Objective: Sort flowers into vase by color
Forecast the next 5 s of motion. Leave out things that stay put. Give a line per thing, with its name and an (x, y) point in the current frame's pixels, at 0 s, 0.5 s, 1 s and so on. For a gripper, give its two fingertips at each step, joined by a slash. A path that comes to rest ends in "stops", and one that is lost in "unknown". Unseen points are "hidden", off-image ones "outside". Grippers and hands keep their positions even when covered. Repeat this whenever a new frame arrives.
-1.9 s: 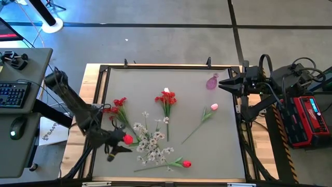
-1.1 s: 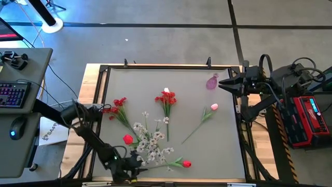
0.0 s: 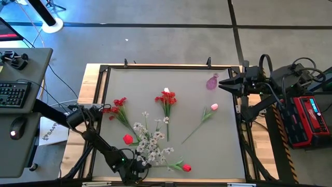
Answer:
red tulip: (167, 166) (169, 170) (175, 173) (176, 179) (175, 176) (174, 168) (173, 159) (173, 152) (175, 148) (173, 144) (166, 137)
robot's left gripper: (149, 166)/(149, 166) (151, 169)/(151, 169) (155, 169)/(155, 169) (155, 176)/(155, 176) (157, 181)/(157, 181) (153, 183)/(153, 183) (150, 168)/(150, 168) (154, 157)/(154, 157) (155, 157)/(155, 157) (151, 157)/(151, 162) (156, 145)/(154, 156)
robot's right gripper: (218, 86)/(219, 84) (218, 86)/(219, 84) (218, 86)/(219, 84) (218, 86)/(219, 83) (206, 99)/(206, 97) (202, 130)/(201, 127) (182, 147)/(182, 143) (174, 159)/(171, 144) (171, 149)/(170, 143) (170, 145)/(170, 144) (163, 137)/(163, 137)

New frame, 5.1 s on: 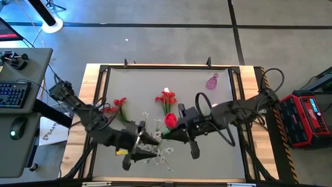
red tulip: (165, 135) (163, 138) (163, 137) (157, 133) (147, 124) (140, 117) (144, 114) (147, 106) (148, 99) (151, 105) (147, 122)
robot's left gripper: (159, 146)/(157, 156) (167, 138)/(164, 148) (170, 141)/(167, 147) (167, 144)/(167, 144) (152, 122)/(152, 122) (149, 114)/(149, 114) (152, 113)/(152, 113) (153, 105)/(153, 105) (152, 107)/(152, 107) (159, 110)/(159, 110) (154, 125)/(154, 125)
robot's right gripper: (163, 136)/(163, 136) (163, 140)/(163, 140) (163, 139)/(163, 139) (164, 142)/(163, 139) (192, 121)/(191, 114) (212, 111)/(215, 105) (217, 114)/(220, 109) (217, 117)/(219, 114) (216, 130)/(217, 126) (218, 135)/(218, 131) (223, 144)/(224, 140)

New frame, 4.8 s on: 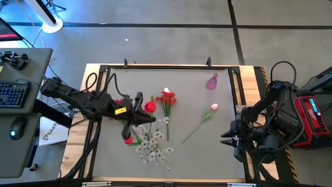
red tulip: (150, 113) (142, 135) (139, 144) (135, 151) (140, 143) (141, 142) (136, 144) (134, 144) (124, 141) (114, 133) (115, 131)
white blossom sprig: (153, 143) (153, 143) (153, 143) (153, 143) (153, 143) (153, 143) (154, 143) (158, 142) stops
red tulip: (135, 141) (135, 141) (135, 141) (135, 141) (135, 141) (135, 141) (135, 142) (136, 144) (137, 144) (140, 142) (142, 141)
robot's left gripper: (156, 119)/(156, 119) (149, 137)/(149, 137) (146, 149)/(146, 149) (145, 151)/(145, 151) (148, 144)/(148, 145) (149, 144)/(149, 144) (146, 144)/(146, 144) (144, 145)/(144, 145) (135, 139)/(135, 139) (127, 129)/(127, 129) (129, 132)/(129, 132)

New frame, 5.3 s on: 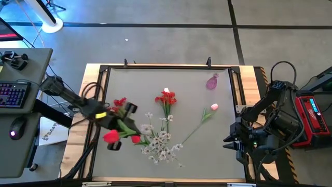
red tulip: (124, 135) (139, 141) (141, 144) (138, 140) (135, 129) (144, 107) (163, 92) (168, 99) (163, 107) (164, 113) (165, 119)
white blossom sprig: (161, 142) (161, 142) (163, 142) (170, 143) (175, 143) stops
red tulip: (142, 141) (142, 141) (144, 144) (152, 143) (157, 142) stops
robot's left gripper: (140, 136)/(140, 136) (150, 143)/(150, 143) (149, 144)/(149, 144) (149, 145)/(149, 145) (144, 132)/(144, 132) (154, 106)/(154, 106) (174, 98)/(174, 98) (172, 105)/(172, 105) (169, 114)/(169, 114) (169, 121)/(169, 121) (171, 127)/(171, 127)

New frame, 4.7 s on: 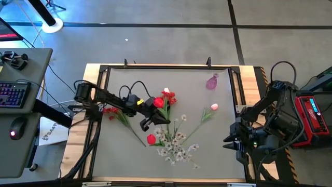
red tulip: (164, 115) (165, 121) (164, 126) (163, 132) (165, 135) stops
robot's left gripper: (170, 123)/(170, 123) (171, 128)/(171, 128) (170, 132)/(170, 132) (169, 138)/(168, 139) (169, 140)/(167, 142) (167, 135)/(162, 138) (161, 118)/(156, 123) (159, 92)/(155, 98) (158, 74)/(157, 79) (158, 70)/(158, 75) (158, 71)/(158, 75)
robot's right gripper: (224, 146)/(224, 142) (224, 146)/(224, 142) (224, 146)/(224, 142) (224, 146)/(224, 142) (224, 146)/(224, 142) (224, 146)/(224, 142) (224, 146)/(224, 142) (224, 146)/(224, 142) (222, 142)/(222, 138) (233, 149)/(232, 145) (239, 156)/(239, 152)

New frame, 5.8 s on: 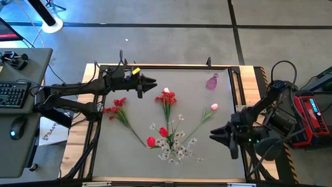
bunch of small red flowers: (167, 108) (167, 108) (167, 108) (167, 108) (167, 108) (168, 108) (169, 108) (171, 102) (171, 86) (172, 76) (172, 76)
pale pink tulip: (167, 111) (167, 111) (167, 111) (167, 111) (167, 110) (168, 110) (169, 110) (169, 104) (166, 96) stops
robot's left gripper: (156, 80)/(157, 84) (145, 85)/(147, 88) (152, 95)/(156, 96) (161, 108)/(165, 109) (164, 114)/(169, 115) (164, 114)/(169, 117) (166, 113)/(167, 114) (167, 106)/(167, 107) (164, 88)/(164, 88) (167, 84)/(167, 84) (167, 86)/(167, 86)
robot's right gripper: (210, 136)/(211, 133) (201, 102)/(203, 100) (198, 92)/(202, 92) (199, 98)/(205, 98) (200, 102)/(209, 100) (200, 103)/(209, 102) (200, 103)/(209, 102) (198, 99)/(207, 97) (190, 96)/(197, 92) (177, 89)/(184, 83) (161, 86)/(168, 78)

